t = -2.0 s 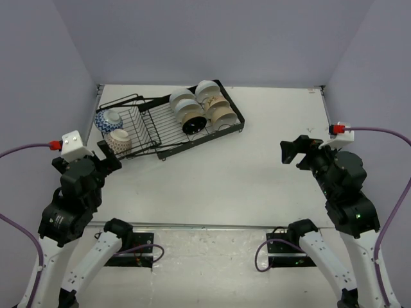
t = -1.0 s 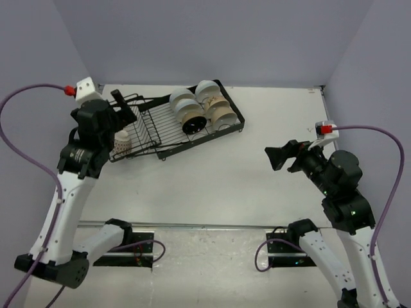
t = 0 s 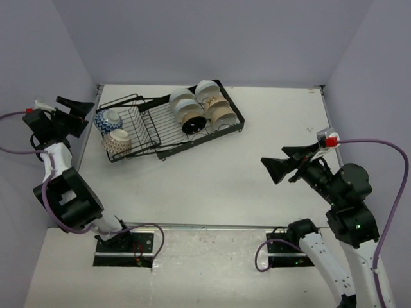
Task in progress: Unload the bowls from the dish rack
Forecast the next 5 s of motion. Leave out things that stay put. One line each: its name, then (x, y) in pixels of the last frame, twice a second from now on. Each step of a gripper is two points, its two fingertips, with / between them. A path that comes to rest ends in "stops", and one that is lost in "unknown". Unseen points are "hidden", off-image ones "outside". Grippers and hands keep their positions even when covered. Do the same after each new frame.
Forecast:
blue zigzag bowl with red interior: (109, 122) (109, 122) (109, 122) (112, 120) (116, 121) (119, 120) (121, 120) (123, 119) (124, 119) (123, 117) (123, 103)
robot's left gripper: (87, 121)/(92, 104) (91, 127)/(97, 110) (96, 123)/(101, 109) (100, 119)/(103, 107) (103, 121)/(105, 109) (106, 120)/(107, 109) (111, 116)/(111, 106) (116, 113)/(115, 105) (119, 112)/(119, 108) (122, 108)/(122, 108) (123, 98)/(123, 98)

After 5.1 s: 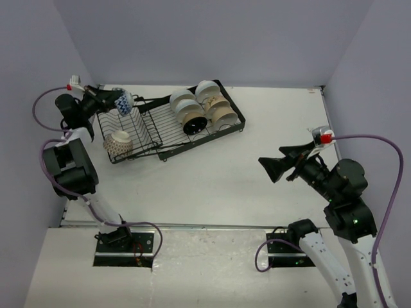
blue zigzag bowl with red interior: (123, 101) (216, 112) (203, 156) (201, 178) (203, 180) stops
robot's left gripper: (123, 92)/(123, 92) (231, 98)/(232, 98) (214, 175)/(214, 175) (214, 182)/(215, 182) (212, 182)/(219, 186) (206, 152)/(230, 161) (78, 117)/(101, 100) (95, 149)/(103, 130) (106, 160)/(110, 140) (113, 163)/(113, 143) (106, 155)/(107, 135)
robot's right gripper: (260, 157)/(279, 147) (284, 144)/(308, 145) (296, 142)/(321, 147) (290, 143)/(316, 146) (287, 144)/(312, 146) (286, 144)/(311, 145) (280, 144)/(305, 144) (275, 145)/(298, 144) (274, 148)/(297, 145) stops

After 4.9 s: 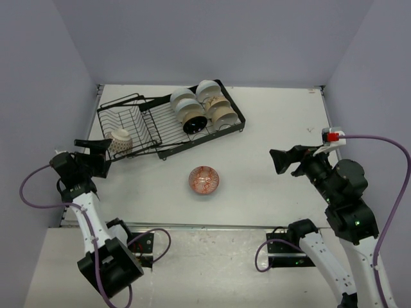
brown lattice patterned bowl: (118, 142) (118, 142) (118, 142) (118, 142) (118, 142) (118, 142) (118, 142) (119, 141) (120, 139) (121, 138) (119, 125)
robot's left gripper: (110, 159)/(110, 140) (100, 150)/(102, 131) (102, 152)/(102, 133) (106, 150)/(104, 132) (108, 147)/(105, 130) (109, 145)/(105, 130) (110, 144)/(105, 133) (111, 143)/(108, 138) (111, 142)/(110, 140) (111, 135)/(110, 134) (111, 121)/(111, 121)
robot's right gripper: (271, 149)/(294, 145) (271, 150)/(293, 145) (270, 150)/(293, 145) (269, 151)/(292, 146) (268, 150)/(290, 146) (265, 152)/(286, 146) stops

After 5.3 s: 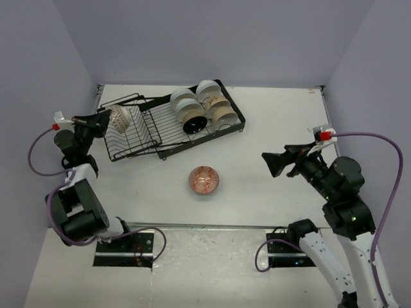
brown lattice patterned bowl: (118, 119) (159, 93) (189, 124) (207, 162) (205, 174) (204, 177) stops
robot's left gripper: (110, 110)/(110, 110) (157, 78)/(157, 78) (205, 129)/(206, 129) (222, 169)/(223, 169) (217, 180)/(218, 180) (215, 180)/(218, 183) (210, 174)/(222, 183) (191, 128)/(217, 134) (134, 113)/(161, 107) (116, 146)/(143, 141) (125, 149)/(150, 146)
robot's right gripper: (263, 152)/(284, 145) (269, 148)/(291, 144) (275, 145)/(299, 144) (278, 145)/(303, 145) (278, 145)/(302, 145) (277, 146)/(301, 145) (276, 146)/(300, 145) (274, 146)/(298, 145) (251, 141)/(267, 143) (234, 110)/(239, 119) (224, 111)/(227, 119)

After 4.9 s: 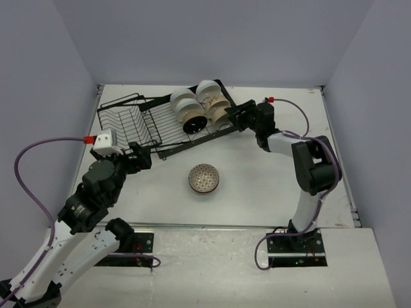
plain beige bowl: (224, 117) (224, 117) (224, 117) (222, 117) (221, 116) (220, 113) (226, 110) (240, 122) (246, 158) (243, 168) (243, 170)
robot's left gripper: (124, 149)/(149, 146) (127, 150)/(151, 147) (131, 148)/(156, 148) (132, 148)/(157, 148) stops
robot's right gripper: (225, 110)/(228, 117) (222, 110)/(222, 112) (223, 113)/(223, 114) (223, 112)/(223, 113) (219, 109)/(219, 110) (220, 110)/(220, 110) (221, 103)/(221, 103) (239, 123)/(240, 123) (238, 167)/(239, 167) (232, 176)/(233, 175) (224, 168)/(242, 161)

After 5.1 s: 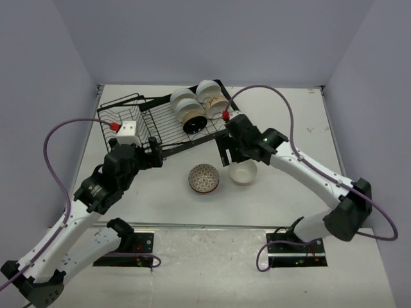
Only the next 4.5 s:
beige bowl with floral motif: (217, 107) (217, 107) (217, 107) (217, 107) (217, 106) (216, 104) (214, 101) (221, 98) (239, 102) (252, 132)
robot's left gripper: (135, 149)/(161, 149) (116, 146)/(143, 142) (123, 150)/(150, 148) (130, 150)/(156, 149) (134, 149)/(159, 150) stops
robot's right gripper: (224, 159)/(244, 153) (219, 106)/(229, 119) (221, 96)/(225, 112) (218, 98)/(219, 105) (214, 98)/(215, 99) (215, 97)/(215, 98) (213, 96)/(213, 96) (214, 100)/(214, 101) (236, 90)/(237, 90) (239, 142)/(240, 142)

